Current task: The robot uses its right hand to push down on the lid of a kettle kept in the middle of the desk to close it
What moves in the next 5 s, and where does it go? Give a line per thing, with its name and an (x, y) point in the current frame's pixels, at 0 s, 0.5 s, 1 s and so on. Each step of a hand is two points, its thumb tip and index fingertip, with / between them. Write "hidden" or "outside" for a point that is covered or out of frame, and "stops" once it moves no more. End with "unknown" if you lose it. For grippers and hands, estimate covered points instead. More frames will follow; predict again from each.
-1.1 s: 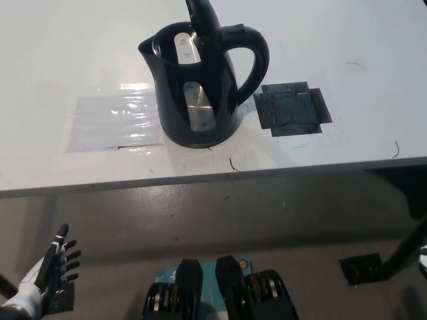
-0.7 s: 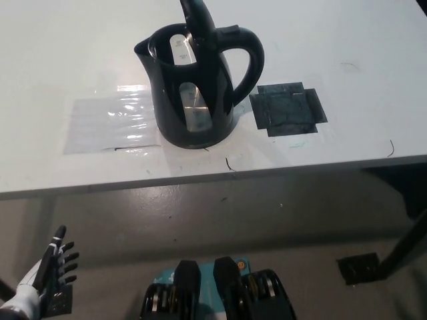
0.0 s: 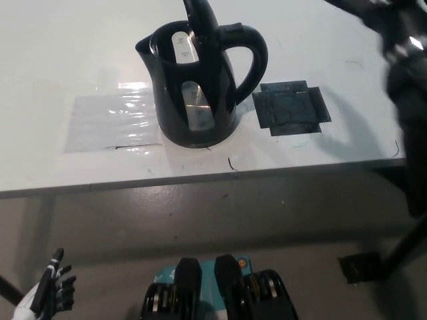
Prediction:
black kettle lid: (201, 17) (199, 22) (185, 37) (181, 34) (182, 30) (184, 24) (180, 37) stops
left robot hand: (61, 249)/(71, 267) (70, 281)/(83, 308) (79, 285)/(87, 304) (89, 286)/(97, 305) (102, 279)/(108, 298) (116, 269)/(121, 287) (128, 260)/(131, 278) (129, 261)/(133, 278) (127, 263)/(131, 280) (121, 266)/(125, 284) (114, 268)/(119, 287)
right robot hand: (316, 0)/(364, 0) (178, 1)/(215, 0) (164, 2)/(195, 0) (155, 1)/(190, 0) (138, 0)/(177, 0) (124, 0)/(167, 0) (110, 12)/(152, 0) (118, 124)/(161, 99) (95, 96)/(145, 66) (47, 22)/(115, 0) (51, 0)/(138, 0)

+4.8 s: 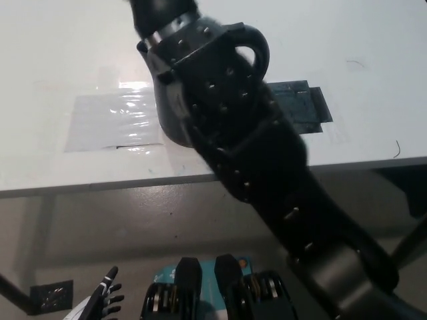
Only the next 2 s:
left robot hand: (116, 267)/(121, 286) (109, 266)/(116, 285) (96, 253)/(105, 271) (88, 254)/(98, 272) (83, 254)/(93, 273)
right robot hand: (33, 0)/(107, 0) (119, 24)/(207, 0) (324, 130)/(359, 20) (345, 189)/(370, 119) (358, 224)/(377, 179)

